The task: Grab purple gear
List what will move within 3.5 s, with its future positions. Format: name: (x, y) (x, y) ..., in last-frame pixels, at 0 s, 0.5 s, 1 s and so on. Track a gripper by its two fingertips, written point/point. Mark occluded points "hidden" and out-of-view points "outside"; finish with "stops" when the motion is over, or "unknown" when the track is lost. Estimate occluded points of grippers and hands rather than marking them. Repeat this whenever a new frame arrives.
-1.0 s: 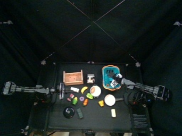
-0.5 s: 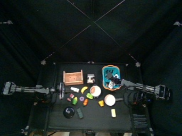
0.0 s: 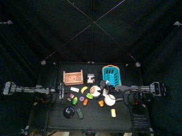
robot's left gripper: (73, 91)/(73, 91) (74, 92)/(73, 96) (79, 94)/(78, 101) (82, 97)/(82, 104) (83, 96)/(82, 102) stops

